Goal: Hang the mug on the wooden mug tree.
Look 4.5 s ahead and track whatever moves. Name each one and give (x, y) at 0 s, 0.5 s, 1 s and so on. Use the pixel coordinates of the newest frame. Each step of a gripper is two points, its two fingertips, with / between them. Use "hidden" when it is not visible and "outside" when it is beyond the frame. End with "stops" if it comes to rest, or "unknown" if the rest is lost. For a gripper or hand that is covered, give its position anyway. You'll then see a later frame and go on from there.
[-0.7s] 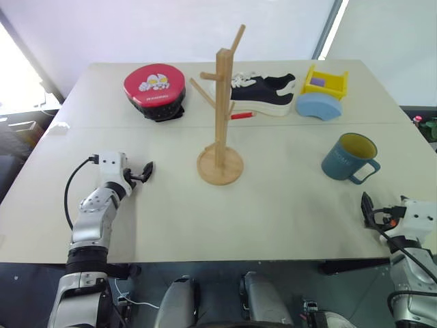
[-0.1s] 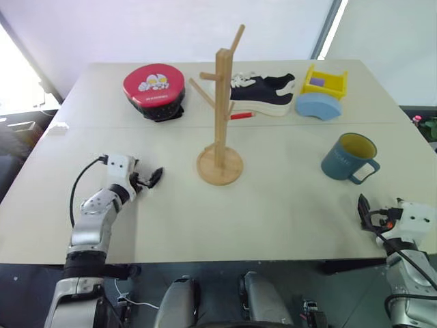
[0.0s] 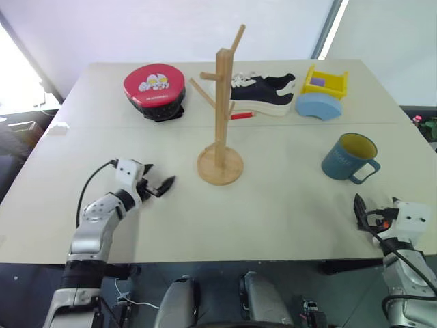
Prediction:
teal mug with yellow interior: (350, 157) (350, 157) (349, 158) (342, 160) (336, 162) (295, 160) (263, 148) (236, 138) (238, 142) (238, 144)
left gripper: (175, 176)/(154, 164) (222, 204)/(209, 177) (250, 220)/(241, 183) (250, 217)/(240, 181) (250, 214)/(239, 179) (232, 202)/(220, 170) (211, 186)/(197, 156) (194, 172)/(178, 143) (193, 167)/(177, 137) (173, 166)/(151, 148)
right gripper: (357, 193)/(393, 197) (355, 182)/(387, 187) (353, 174)/(380, 180) (354, 171)/(371, 174) (354, 168)/(362, 167) (313, 153)/(318, 149) (280, 134)/(284, 129) (252, 118)/(256, 112) (253, 118)/(259, 103) (287, 141)/(301, 127)

